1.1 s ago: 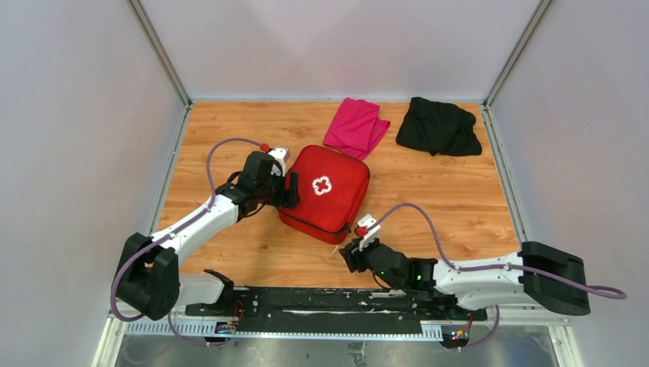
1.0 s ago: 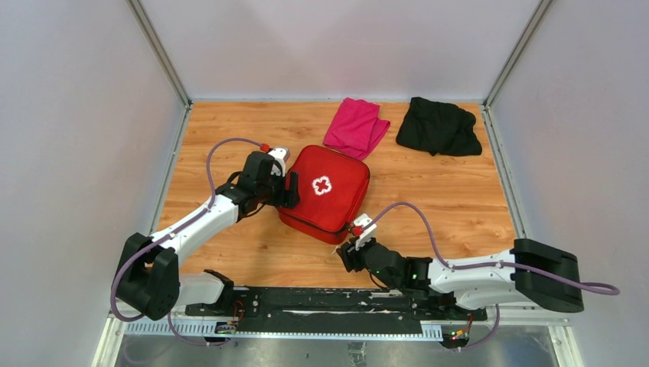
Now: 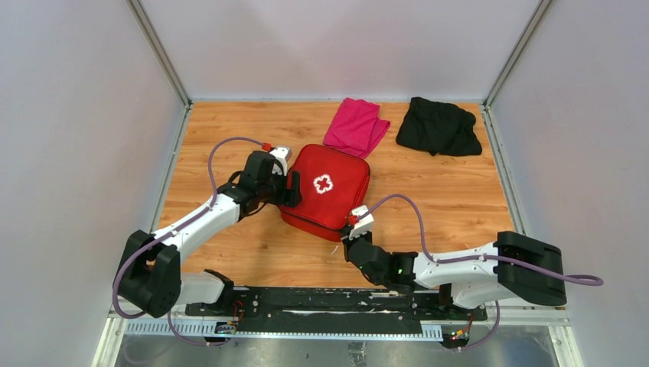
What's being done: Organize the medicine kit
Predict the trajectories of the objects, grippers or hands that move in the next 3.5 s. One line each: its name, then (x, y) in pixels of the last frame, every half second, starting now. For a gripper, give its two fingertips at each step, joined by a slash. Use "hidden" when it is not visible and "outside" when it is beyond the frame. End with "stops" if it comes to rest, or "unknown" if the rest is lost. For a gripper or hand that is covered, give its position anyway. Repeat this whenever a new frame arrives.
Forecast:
red first aid kit: (326, 192) (332, 194) (338, 194) (341, 191) (334, 190) stops
robot's left gripper: (280, 193)/(300, 197) (290, 193)/(298, 195) (295, 193)/(303, 195) (297, 192)/(303, 194) (290, 187)/(296, 189) (269, 169)/(296, 177) (229, 198)/(260, 199) (214, 206)/(244, 206)
robot's right gripper: (341, 233)/(341, 233) (350, 235)/(350, 235) (361, 235)/(361, 235) (372, 228)/(372, 228) (385, 226)/(396, 222) (387, 221)/(417, 213) (398, 220)/(429, 213) (407, 219)/(438, 212)

